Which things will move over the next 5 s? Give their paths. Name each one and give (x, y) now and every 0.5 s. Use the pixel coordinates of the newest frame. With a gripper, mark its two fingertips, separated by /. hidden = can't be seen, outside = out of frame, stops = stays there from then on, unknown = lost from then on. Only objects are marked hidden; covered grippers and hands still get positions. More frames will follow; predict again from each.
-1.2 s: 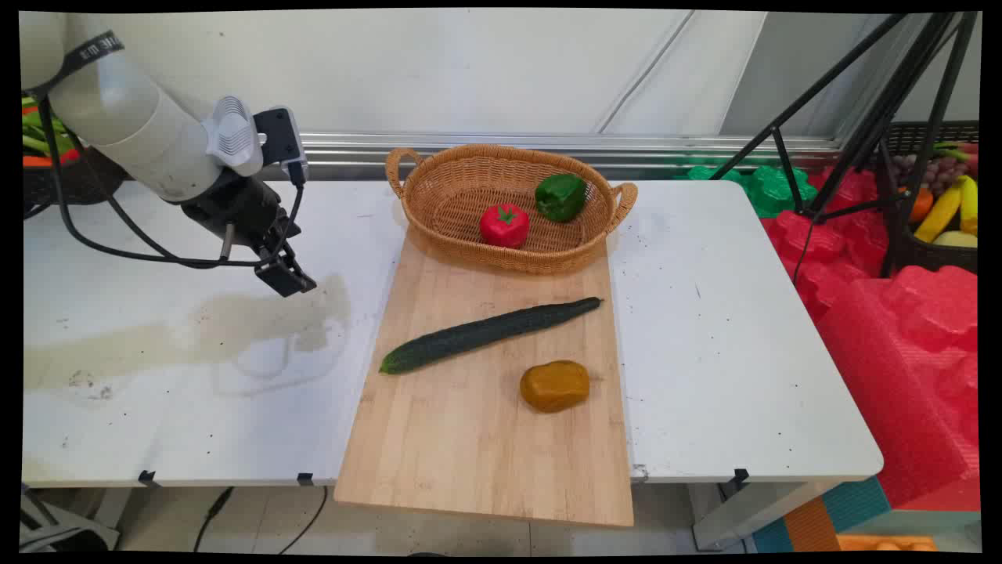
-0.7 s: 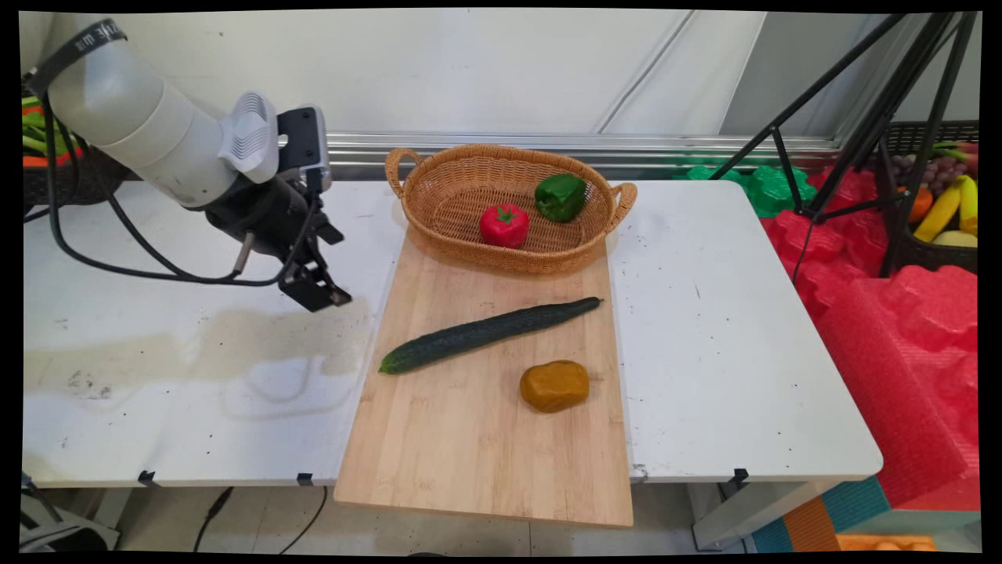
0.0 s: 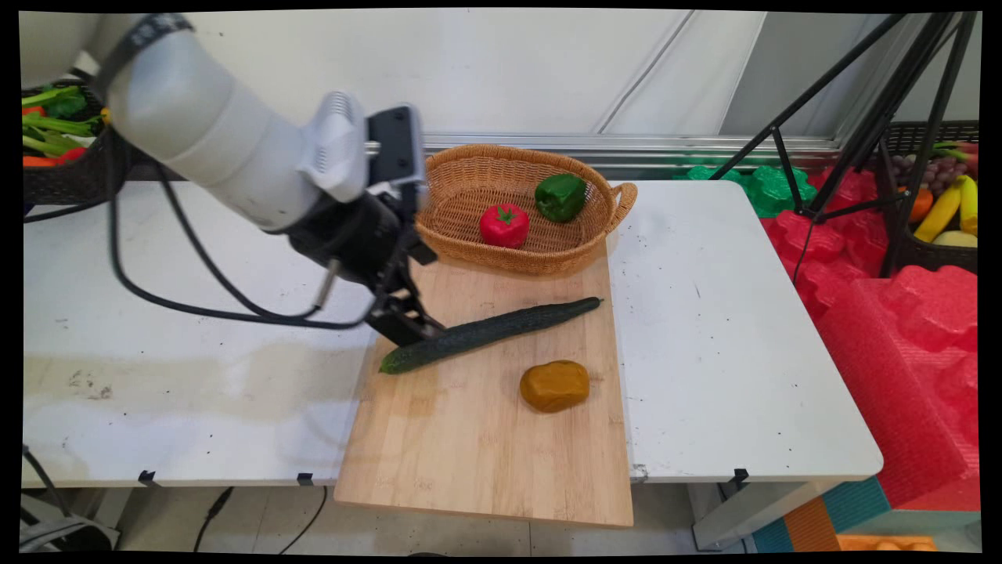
brown potato: (554, 385) (554, 385) (554, 385) (554, 386) (558, 384) (563, 363) (575, 268) (552, 172) (505, 130) (482, 144) (477, 168)
black two-finger gripper: (434, 335)/(431, 258) (493, 369)/(490, 295) (553, 403)/(549, 332) (554, 423)/(551, 354) (551, 414)/(550, 361) (553, 393)/(553, 340) (566, 299)/(564, 245) (553, 200)/(543, 151) (513, 149)/(496, 111) (493, 159)/(477, 127) (489, 181)/(473, 152)

